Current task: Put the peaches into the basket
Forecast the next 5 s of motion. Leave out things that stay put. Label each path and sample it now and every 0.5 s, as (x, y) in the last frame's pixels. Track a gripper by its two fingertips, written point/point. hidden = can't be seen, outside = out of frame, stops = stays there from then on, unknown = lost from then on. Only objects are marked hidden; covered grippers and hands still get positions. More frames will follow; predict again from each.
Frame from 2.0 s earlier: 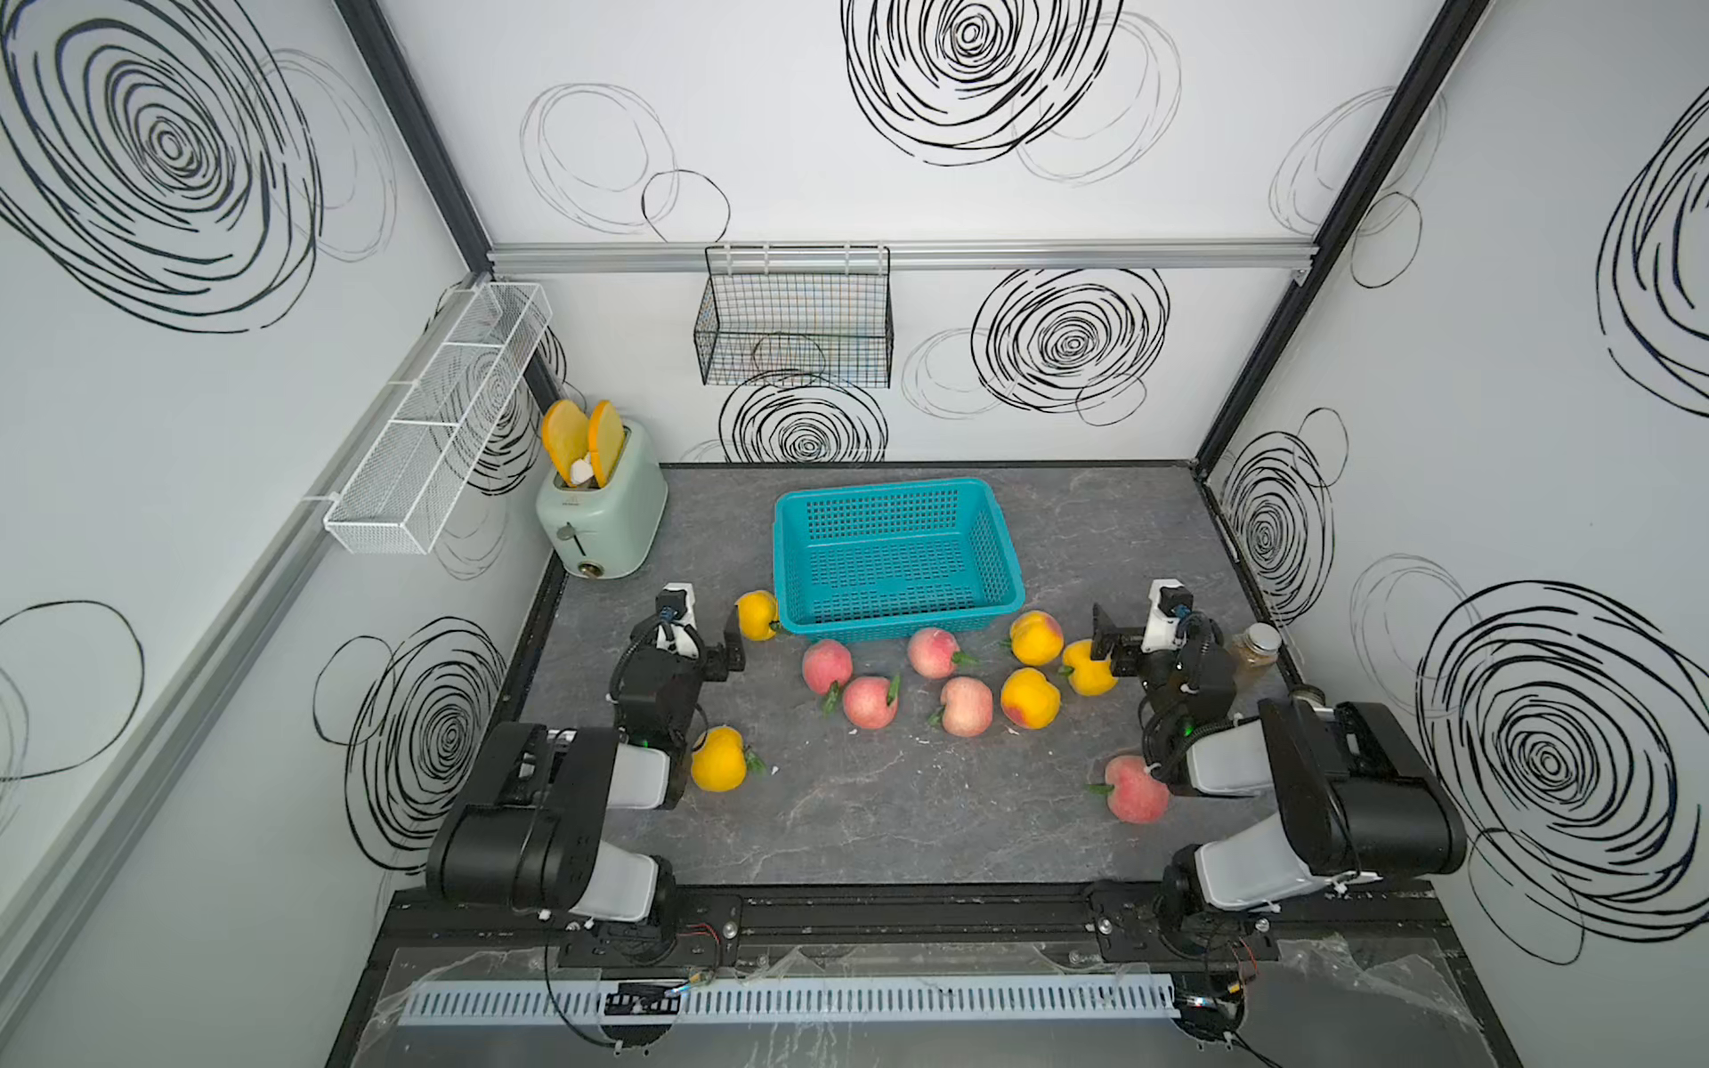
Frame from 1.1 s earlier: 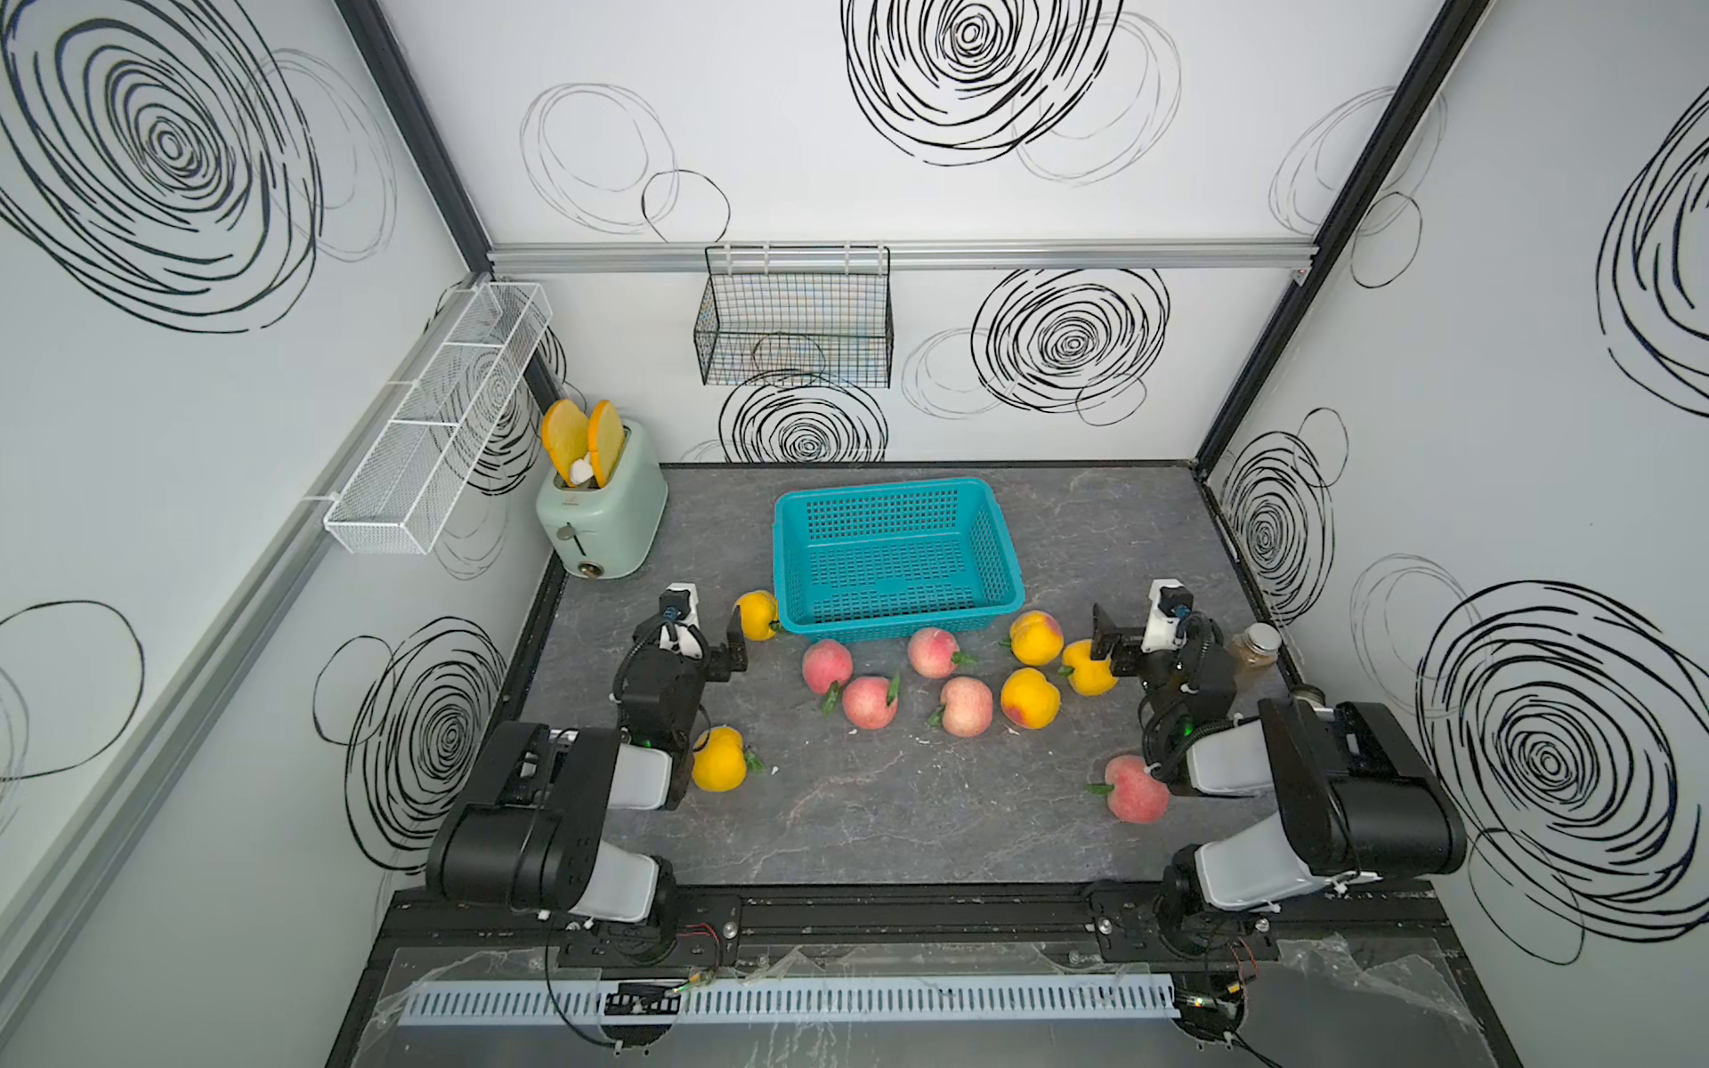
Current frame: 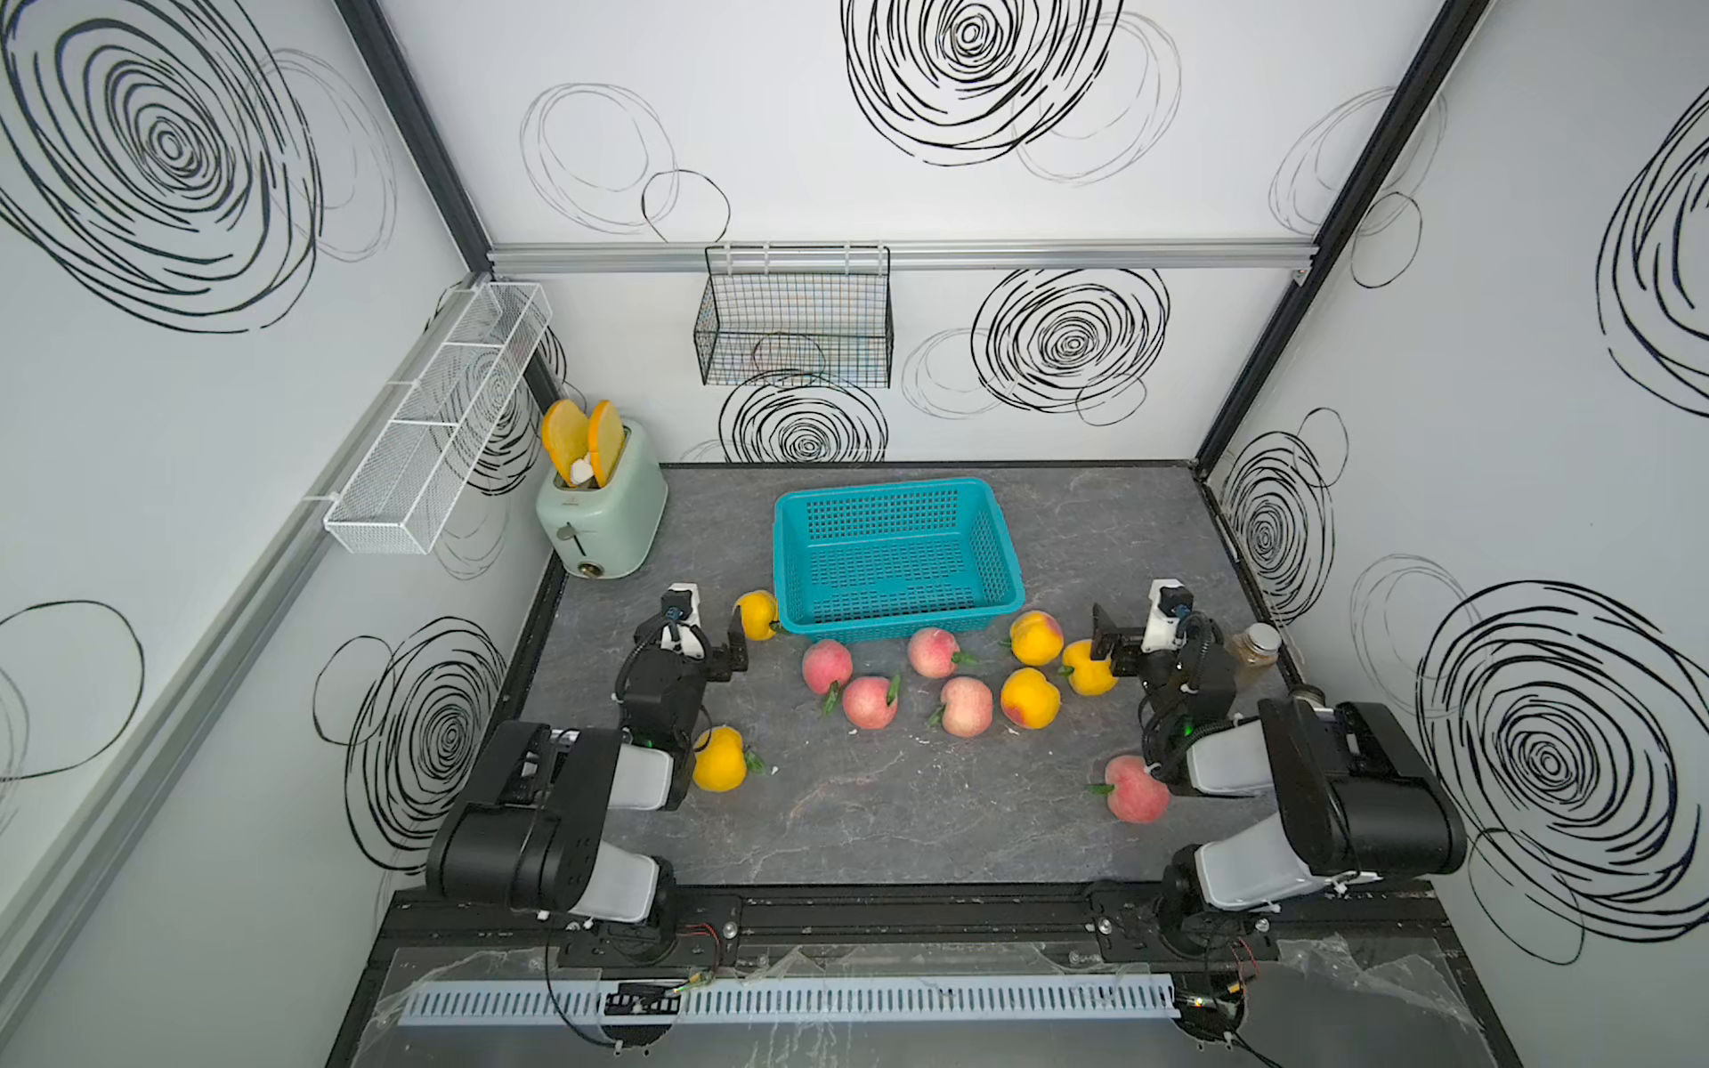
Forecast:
pink peach: (1135, 788) (1135, 788) (1135, 788) (1135, 788) (1134, 788) (1133, 788) (1126, 783) (1109, 771) (1096, 761) (1086, 747) (1077, 726)
right gripper: (1095, 606)/(1170, 603) (1170, 542)/(1242, 534) (1106, 638)/(1151, 619) (1097, 697)/(1132, 665) (1095, 736)/(1128, 696) (1083, 753)/(1119, 715) (1076, 762)/(1111, 726) (1074, 757)/(1105, 724) (1068, 750)/(1098, 717) (1060, 738)/(1090, 704) (1053, 720)/(1083, 687)

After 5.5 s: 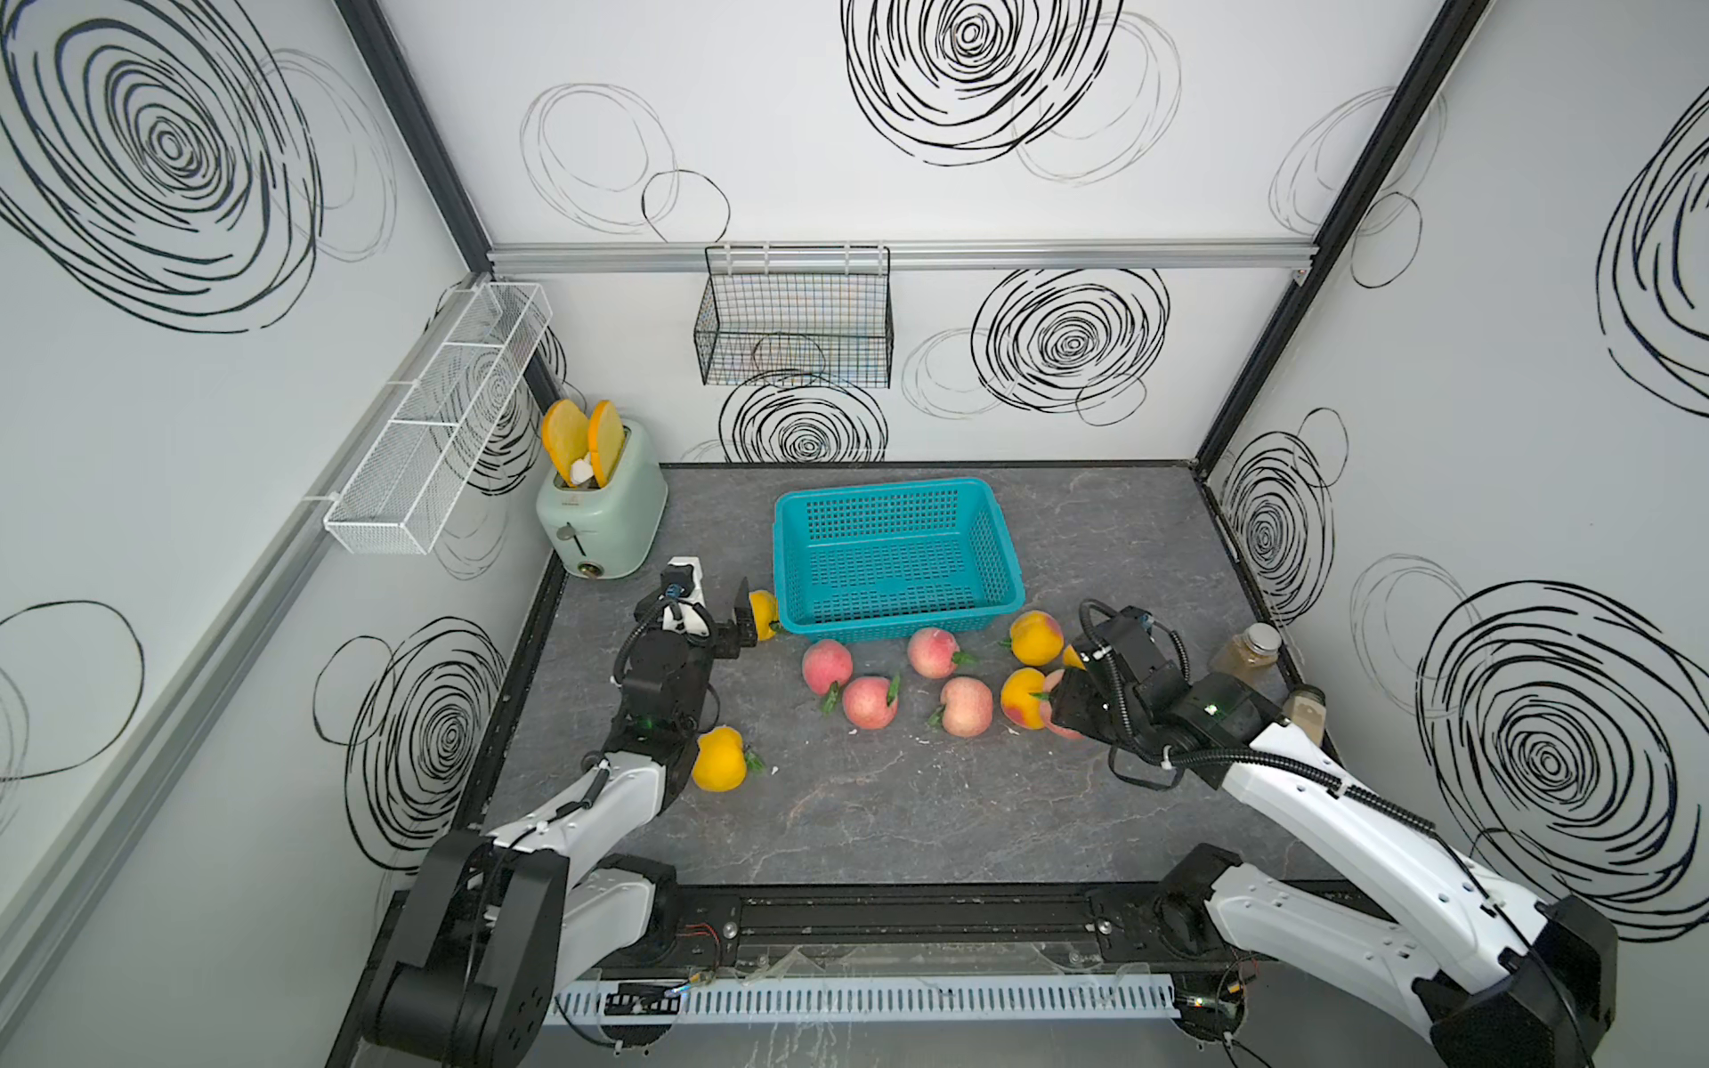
pink peach: (1068, 705) (1053, 660) (1013, 600) (966, 543) (947, 529) (941, 531) (943, 538) stops
left gripper: (673, 577)/(745, 585) (706, 563)/(776, 576) (733, 576)/(799, 592) (754, 585)/(816, 604) stops
right gripper: (1047, 702)/(1076, 670) (1033, 662)/(1061, 632) (994, 603)/(1023, 574) (945, 548)/(969, 518) (926, 537)/(950, 507) (917, 539)/(942, 509) (921, 546)/(943, 517) (919, 551)/(942, 521) (911, 551)/(935, 521) (903, 552)/(929, 521) (937, 566)/(976, 538)

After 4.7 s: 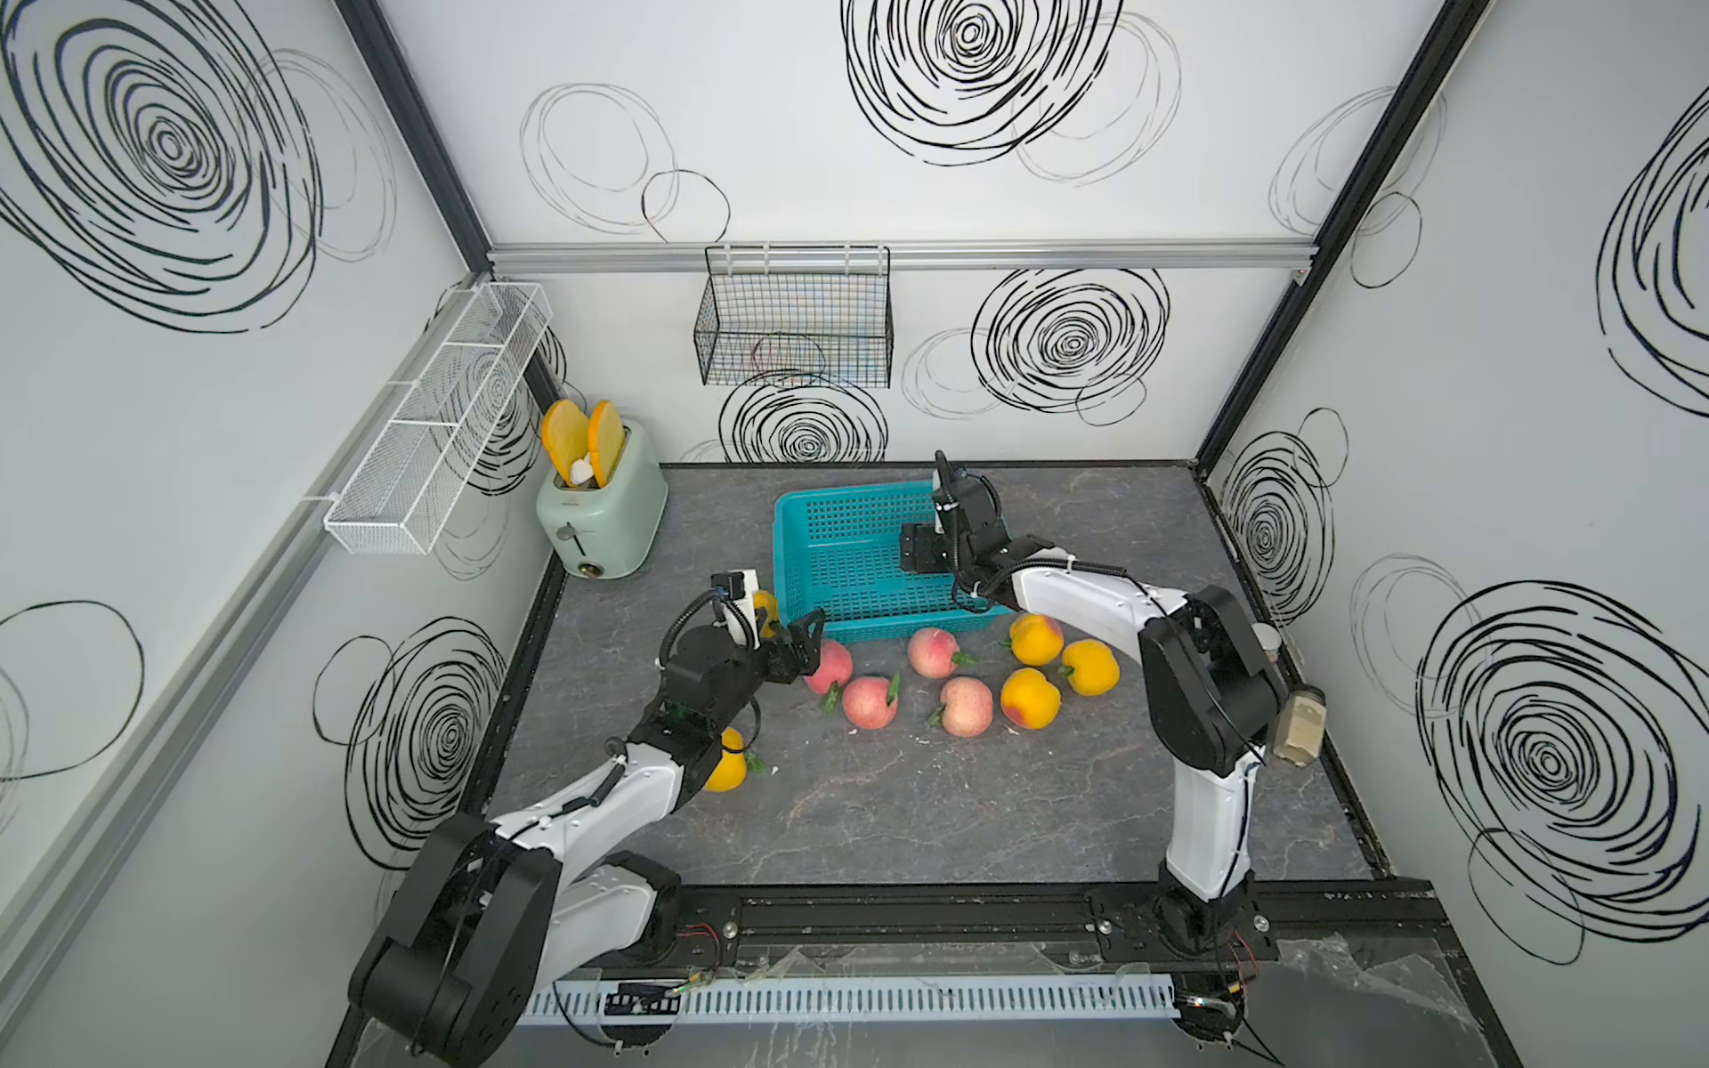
left gripper: (764, 590)/(825, 609) (756, 593)/(817, 611) (708, 578)/(768, 596) (685, 574)/(735, 592) (716, 581)/(753, 599) (731, 579)/(764, 604) (747, 576)/(776, 609) (755, 575)/(782, 611) (752, 578)/(780, 611) (749, 581)/(778, 611) (734, 579)/(764, 607)
right gripper: (900, 553)/(927, 521) (961, 574)/(1009, 550) (991, 615)/(1050, 598) (1018, 630)/(1083, 617) (1044, 630)/(1111, 619) stops

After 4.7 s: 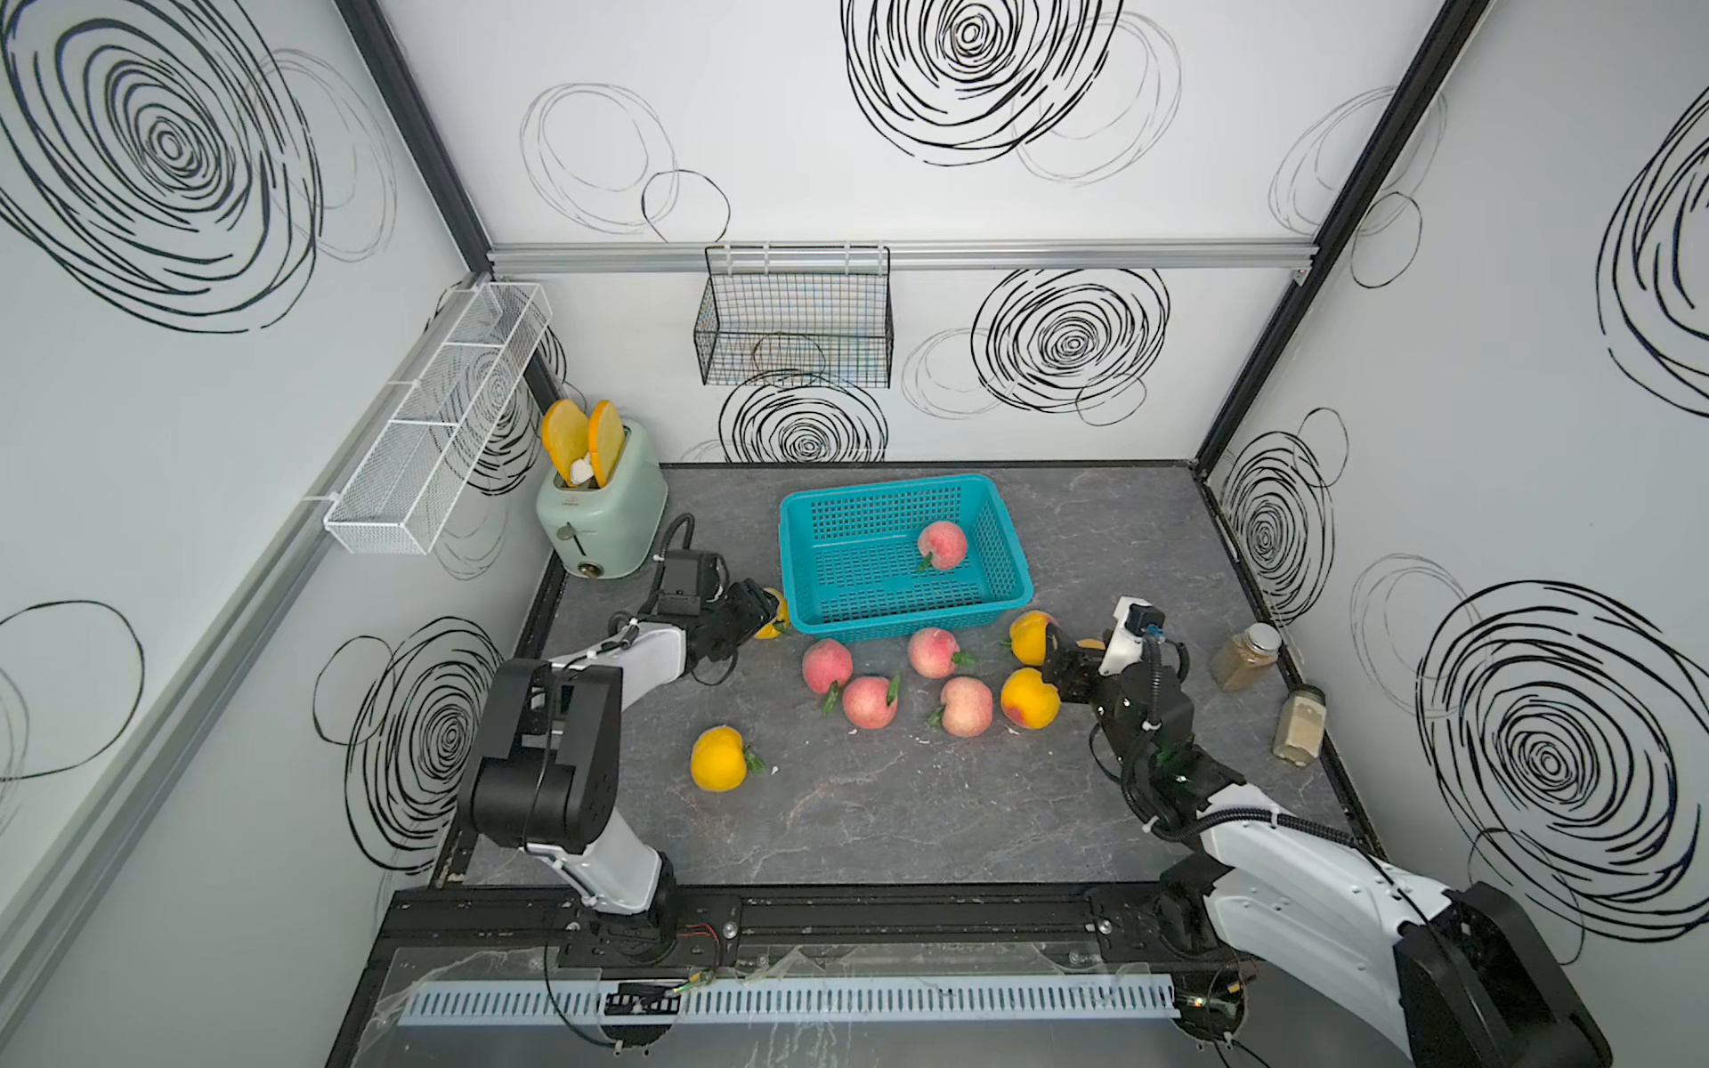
yellow peach: (764, 611) (744, 605) (747, 590) (757, 573) (766, 555) (819, 531) (873, 513) (891, 519) (901, 529) stops
left gripper: (748, 582)/(777, 611) (725, 578)/(755, 605) (729, 567)/(760, 591) (738, 554)/(771, 576) (748, 542)/(782, 561) (803, 520)/(837, 539) (859, 498)/(892, 517) (879, 501)/(909, 520) (890, 511)/(917, 529) (890, 517)/(916, 538) (893, 509)/(922, 544)

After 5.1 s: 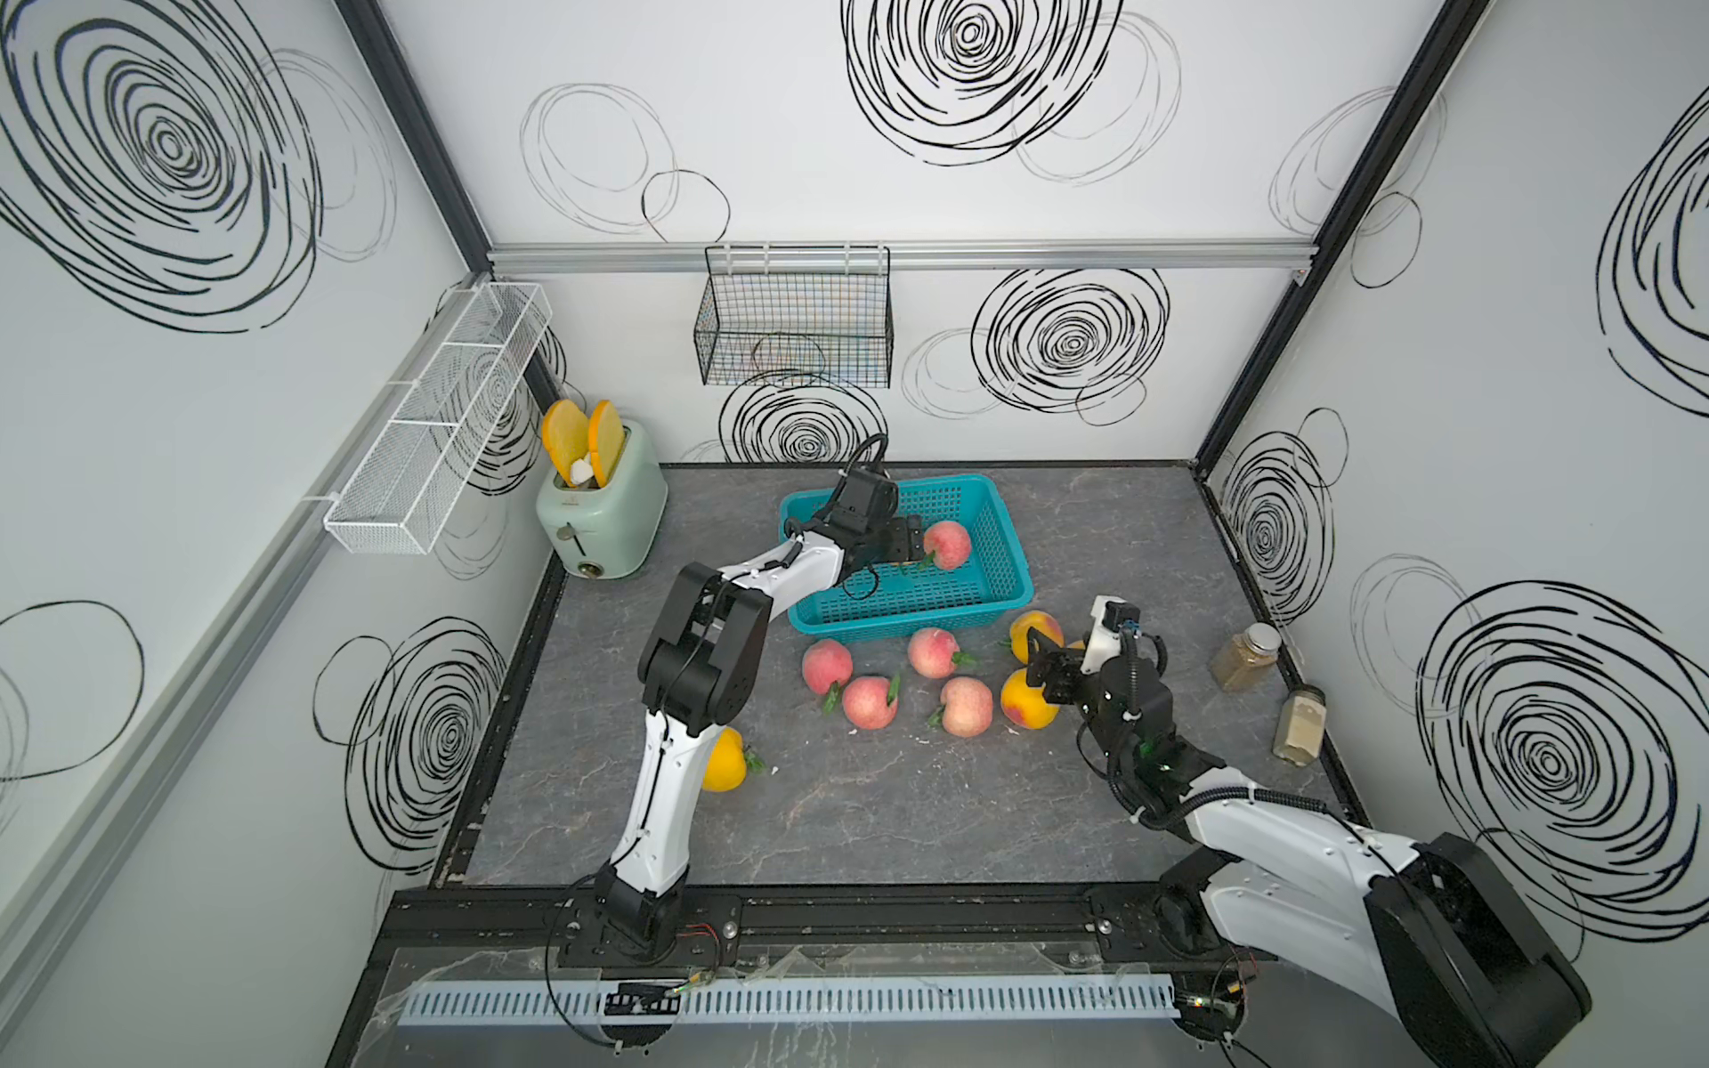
left gripper: (894, 507)/(924, 545) (894, 499)/(924, 534) (879, 497)/(908, 531) (825, 514)/(856, 546) (777, 535)/(809, 563) (748, 563)/(783, 586) (709, 580)/(747, 599) (679, 603)/(721, 629) (663, 643)/(699, 679) (699, 676)/(731, 714) (717, 681)/(747, 721)

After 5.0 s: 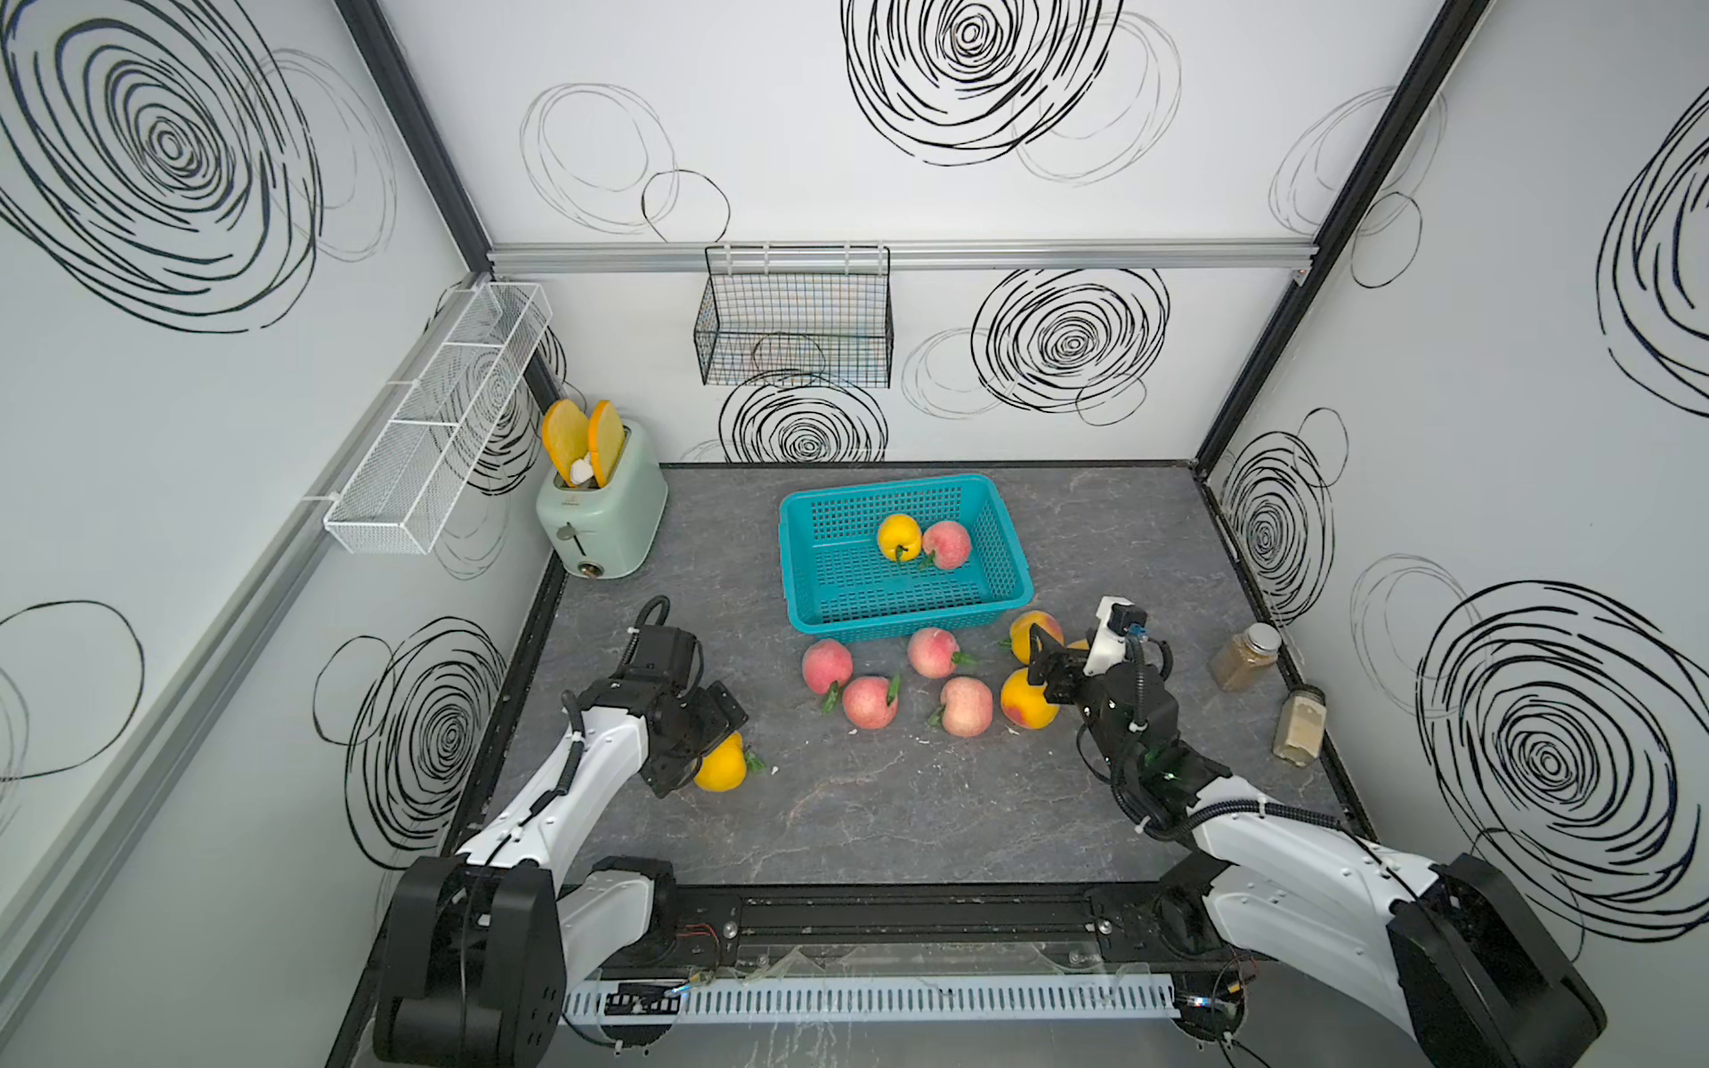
yellow peach: (718, 758) (718, 758) (718, 758) (718, 758) (723, 755) (729, 736) (737, 683) (757, 619) (800, 569) (840, 536) (852, 523)
left gripper: (718, 681)/(748, 721) (726, 692)/(753, 732) (726, 690)/(753, 730) (728, 689)/(755, 731) (729, 693)/(756, 735) (732, 679)/(757, 721) (737, 631)/(763, 669) (755, 574)/(785, 604) (799, 531)/(830, 558) (842, 504)/(870, 529) (854, 494)/(881, 518)

